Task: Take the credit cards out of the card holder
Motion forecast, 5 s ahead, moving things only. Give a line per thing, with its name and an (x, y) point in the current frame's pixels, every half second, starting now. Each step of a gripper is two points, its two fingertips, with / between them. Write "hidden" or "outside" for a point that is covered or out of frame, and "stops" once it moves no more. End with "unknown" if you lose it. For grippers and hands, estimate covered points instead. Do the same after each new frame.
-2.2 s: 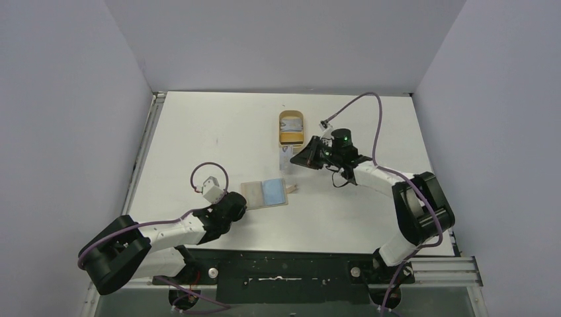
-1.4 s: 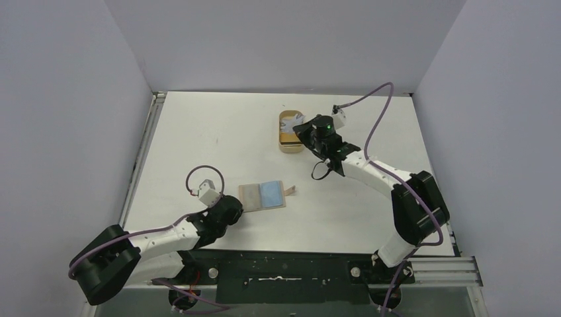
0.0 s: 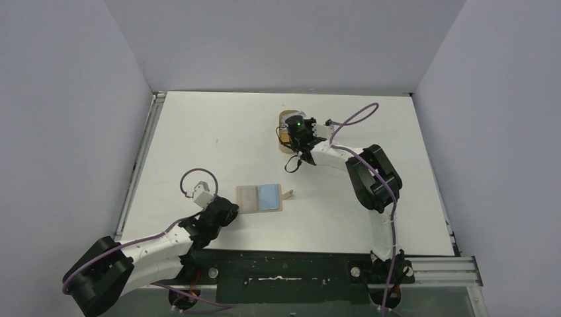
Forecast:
robot's left gripper: (237, 206)/(237, 206) (236, 206)/(236, 206) (236, 205)/(236, 205) (235, 205)/(235, 205) (235, 204)/(235, 204) (235, 204)/(235, 204) (236, 200)/(236, 200) (244, 197)/(244, 197) stops
robot's right gripper: (291, 119)/(291, 119) (287, 118)/(287, 118) (289, 121)/(289, 121) (290, 120)/(290, 120) (289, 117)/(290, 124) (288, 118)/(289, 127) (282, 111)/(287, 119) (263, 181)/(272, 178) (259, 190)/(273, 183) (251, 191)/(268, 182) (251, 192)/(269, 183)

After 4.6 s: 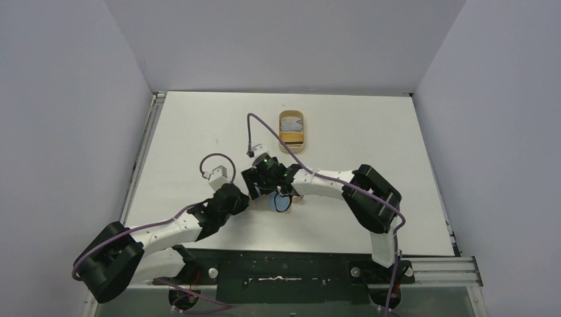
robot's right gripper: (251, 191)/(268, 183) (253, 194)/(270, 185) (261, 197)/(278, 187) (271, 199)/(288, 189) (274, 182)/(293, 175) (259, 188)/(274, 188) (259, 188)/(272, 195) (253, 185)/(265, 192) (249, 188)/(261, 194) (244, 188)/(253, 193) (240, 190)/(249, 194)

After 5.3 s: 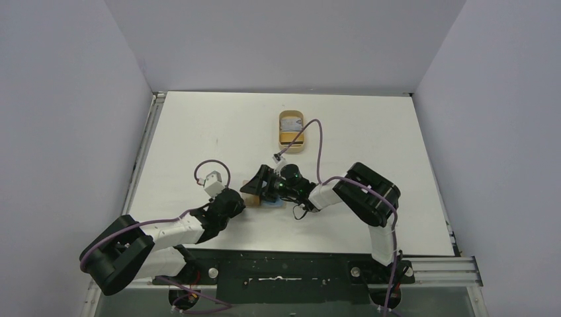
gold credit card: (254, 194) (257, 195) (259, 195) (262, 195) (267, 195) (271, 196) (280, 185) (293, 154) (294, 134) (288, 134) (289, 142)
robot's right gripper: (240, 191)/(250, 196) (243, 192)/(253, 197) (247, 193)/(256, 197) (253, 193)/(260, 197) (261, 198)/(264, 199) (268, 201)/(268, 201) (279, 198)/(279, 198) (288, 151)/(288, 151) (289, 132)/(289, 132) (284, 130)/(284, 130) (289, 138)/(289, 138)

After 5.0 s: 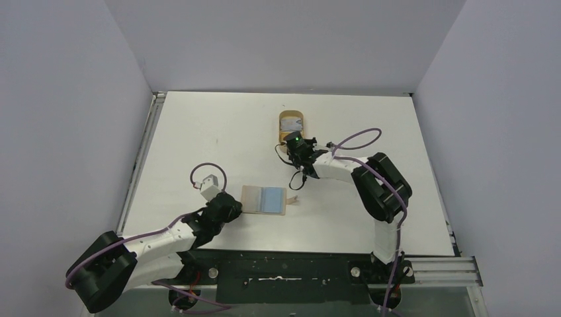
robot's left gripper: (241, 204)/(241, 204) (240, 204)/(240, 204) (239, 204)/(239, 204) (239, 204)/(239, 204) (239, 204)/(239, 204) (239, 202)/(239, 202) (247, 196)/(247, 196) stops
robot's right gripper: (289, 138)/(289, 138) (286, 139)/(286, 139) (285, 138)/(285, 142) (284, 135)/(284, 142) (283, 133)/(284, 141) (302, 135)/(307, 144) (278, 172)/(292, 171) (266, 176)/(280, 171) (259, 187)/(272, 181) (258, 189)/(271, 182) (263, 199)/(277, 191)

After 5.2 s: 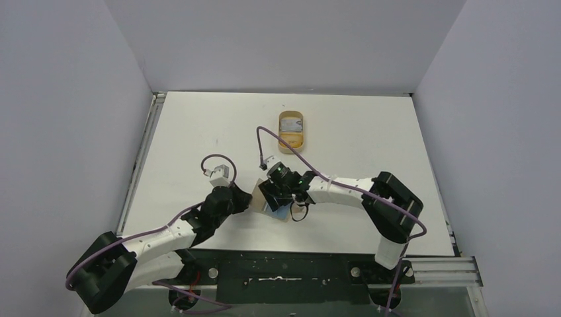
tan card holder with blue sleeves: (272, 201) (268, 198) (265, 198) (270, 196) (272, 194) (273, 193) (273, 193) stops
pale grey credit card: hidden hidden (263, 198) (267, 196) (270, 193) (270, 192) (271, 190) (270, 188) (269, 185) (267, 185) (264, 187)
robot's right gripper: (271, 203)/(285, 194) (288, 201)/(304, 191) (294, 179)/(318, 175) (264, 182)/(280, 184) (253, 183)/(265, 189) (254, 190)/(272, 194) (251, 186)/(268, 192) (251, 182)/(265, 190) (249, 178)/(262, 186) (245, 186)/(260, 192) (240, 191)/(255, 196)

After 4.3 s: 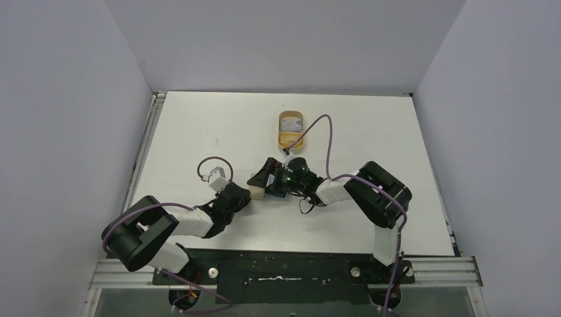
pale grey credit card: (268, 184) (266, 187) (262, 187) (263, 188) (266, 189) (268, 189) (270, 188) (272, 189) (272, 190) (273, 190) (281, 192)
robot's right gripper: (247, 183)/(261, 190) (242, 189)/(257, 194) (236, 190)/(249, 196) (236, 190)/(249, 196) (242, 193)/(255, 198) (245, 193)/(258, 198) (247, 191)/(260, 196) (253, 195)/(265, 200) (264, 199)/(267, 200) (268, 201)/(268, 201) (277, 202)/(277, 202)

